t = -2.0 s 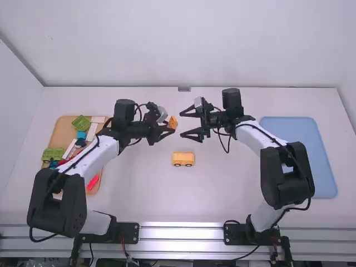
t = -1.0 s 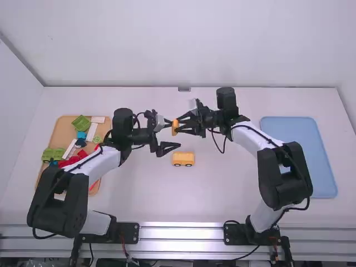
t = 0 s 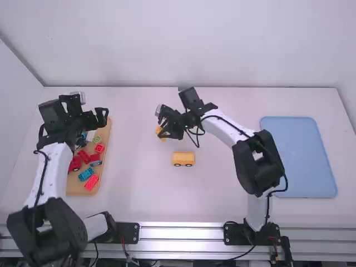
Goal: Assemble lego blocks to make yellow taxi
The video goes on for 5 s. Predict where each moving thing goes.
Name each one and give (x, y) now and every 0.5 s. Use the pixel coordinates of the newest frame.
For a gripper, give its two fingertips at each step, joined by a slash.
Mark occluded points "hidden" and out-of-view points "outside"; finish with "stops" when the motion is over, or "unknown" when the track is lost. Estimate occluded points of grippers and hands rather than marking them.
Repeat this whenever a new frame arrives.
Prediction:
small yellow lego block: (161, 133) (159, 151) (158, 159) (158, 159) (158, 160) (158, 160) (158, 160) (158, 160) (158, 160) (158, 159) (162, 151)
robot's left gripper: (86, 114)/(107, 110) (78, 118)/(101, 112) (78, 119)/(101, 112) (78, 119)/(101, 112) (74, 123)/(97, 115) (74, 124)/(97, 116) (110, 119)/(127, 127) (154, 140)/(158, 158) (158, 154)/(160, 168) (157, 157)/(158, 164) (158, 155)/(158, 161)
robot's right gripper: (159, 133)/(160, 129) (155, 154)/(156, 149) (155, 160)/(155, 155) (156, 159)/(156, 154) (155, 157)/(155, 137) (161, 132)/(167, 115) (167, 124)/(175, 101) (199, 140)/(207, 122) (199, 144)/(205, 124) (196, 146)/(201, 125) (195, 153)/(199, 131)

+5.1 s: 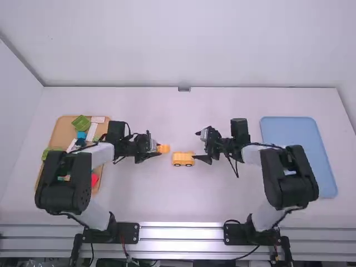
small yellow lego block: (163, 149) (171, 150) (177, 154) (179, 156) (181, 156) (182, 156) (183, 156) (184, 155) (183, 155) (190, 150) (231, 136)
yellow lego car base: (183, 159) (183, 159) (183, 158) (183, 159) (183, 160) (183, 160) (184, 160) (184, 159) (183, 159) (190, 153) (230, 139)
robot's left gripper: (161, 147)/(162, 153) (171, 148)/(171, 155) (177, 152)/(177, 159) (177, 153)/(177, 159) (180, 154)/(180, 160) (181, 154)/(181, 160) (182, 154)/(182, 160) (183, 154)/(183, 160) (183, 150)/(183, 158) (167, 132)/(168, 153) (147, 129)/(153, 149)
robot's right gripper: (192, 155)/(195, 134) (182, 167)/(183, 147) (182, 161)/(182, 151) (182, 164)/(182, 153) (182, 164)/(182, 153) (182, 165)/(181, 154) (182, 164)/(182, 153) (182, 164)/(182, 153) (182, 163)/(182, 152) (183, 163)/(183, 152) (224, 136)/(231, 128)

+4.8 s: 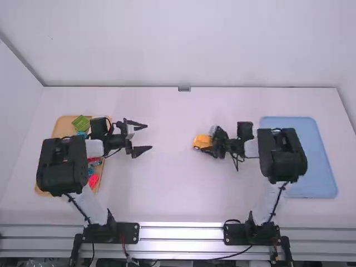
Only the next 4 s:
small yellow lego block: (204, 140) (271, 131) (297, 135) hidden hidden hidden hidden (295, 151) (295, 151)
yellow lego car base: (203, 143) (270, 134) (295, 138) hidden hidden hidden hidden (291, 153) (291, 153)
robot's left gripper: (148, 126)/(153, 146) (147, 129)/(152, 148) (141, 124)/(153, 135) (131, 121)/(150, 127) (121, 113)/(146, 120) (105, 118)/(134, 127) (89, 129)/(111, 131) (103, 146)/(114, 147) (113, 152)/(116, 152)
robot's right gripper: (201, 148)/(205, 138) (272, 127)/(285, 122) (293, 143)/(306, 145) (284, 148)/(304, 151) (278, 139)/(305, 140) (246, 129)/(274, 121) (253, 129)/(275, 128) (253, 144)/(264, 144) (254, 152)/(257, 152)

